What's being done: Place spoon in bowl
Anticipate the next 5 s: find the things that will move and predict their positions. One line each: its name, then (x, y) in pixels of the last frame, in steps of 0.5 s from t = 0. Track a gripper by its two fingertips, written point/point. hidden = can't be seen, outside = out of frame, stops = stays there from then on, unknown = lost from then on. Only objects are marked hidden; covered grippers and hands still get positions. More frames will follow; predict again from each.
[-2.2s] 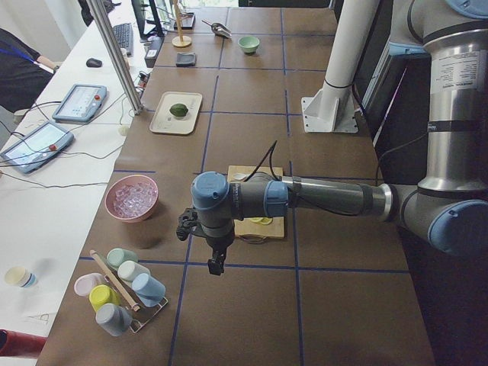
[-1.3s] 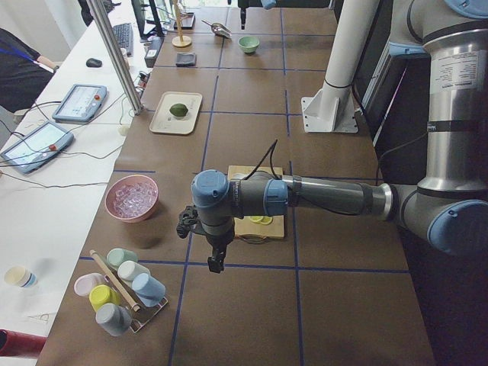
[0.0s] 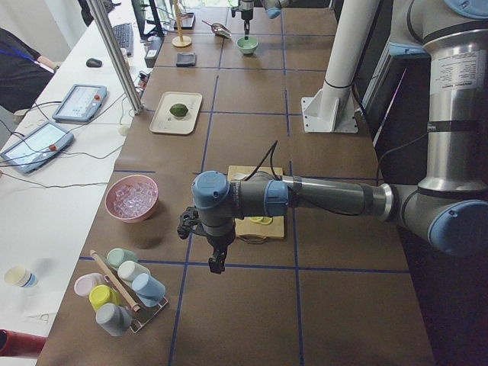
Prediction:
green bowl: (247, 45) (242, 55) (237, 66) (236, 80) (238, 98) (238, 104) stops
robot's left gripper: (222, 270)/(230, 243) (222, 269)/(231, 242) (222, 268)/(230, 242) (222, 268)/(231, 241) (222, 268)/(231, 241) (223, 267)/(232, 241) (223, 267)/(232, 241) (223, 267)/(232, 241) (219, 260)/(229, 235) (201, 244)/(214, 221) (200, 229)/(212, 206)
robot's right gripper: (246, 39)/(246, 39) (242, 37)/(242, 37) (236, 51)/(236, 51) (239, 74)/(239, 74) (241, 91)/(242, 91) (241, 98)/(241, 97) (241, 100)/(243, 97) (233, 90)/(239, 82) (225, 57)/(228, 49) (227, 30)/(226, 22) (242, 8)/(238, 2)

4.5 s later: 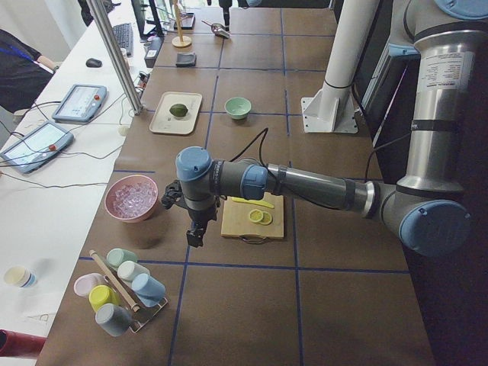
white spoon: hidden hidden hidden hidden (251, 176) (251, 176) (251, 176) (251, 177) (251, 177) (249, 166) (248, 151)
robot's left gripper: (201, 245)/(214, 221) (200, 230)/(212, 207) (212, 210)/(220, 189) (226, 193)/(229, 174) (243, 184)/(244, 168) (250, 187)/(251, 171) (251, 186)/(252, 173) (251, 183)/(252, 174) (251, 180)/(252, 177) (251, 175)/(252, 172) (250, 145)/(251, 143)
robot's right gripper: (227, 30)/(226, 23) (241, 8)/(238, 2) (249, 4)/outside stops

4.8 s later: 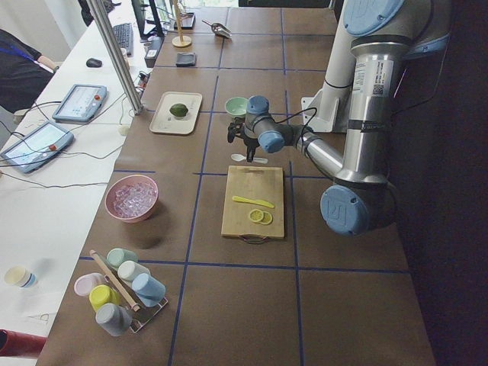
white spoon: (249, 159) (247, 143) (246, 126) (245, 110) (244, 109) hidden hidden hidden (244, 109) stops
robot's left gripper: (250, 161)/(250, 159) (250, 128)/(251, 126) (242, 109)/(243, 107) (239, 106)/(242, 101) (236, 111)/(243, 99) (228, 128)/(234, 115) (207, 163)/(217, 146) (195, 209)/(205, 187) (207, 258)/(215, 231) (212, 274)/(220, 246) (219, 280)/(226, 251)

